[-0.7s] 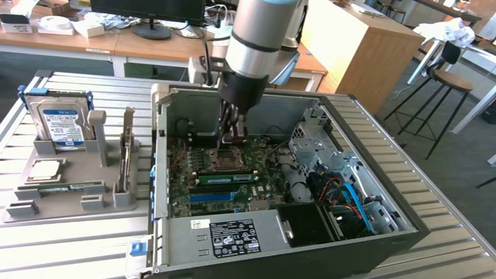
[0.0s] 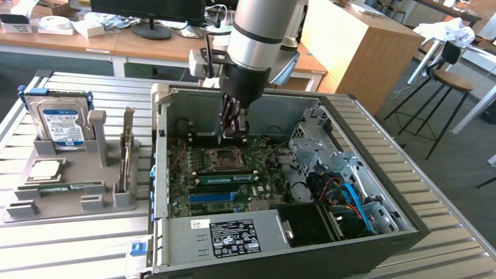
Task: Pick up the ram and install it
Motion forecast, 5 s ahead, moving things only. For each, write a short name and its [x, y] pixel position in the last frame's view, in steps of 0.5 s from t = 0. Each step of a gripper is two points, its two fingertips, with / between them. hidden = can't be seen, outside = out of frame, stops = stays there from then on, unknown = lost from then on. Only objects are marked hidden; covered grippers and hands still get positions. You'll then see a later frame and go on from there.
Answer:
gripper: [223, 143]/[223, 143] [224, 142]/[224, 142] [224, 142]/[224, 142] [226, 142]/[226, 142] [232, 142]/[233, 142] [239, 142]/[239, 142] [243, 142]/[243, 142] stops

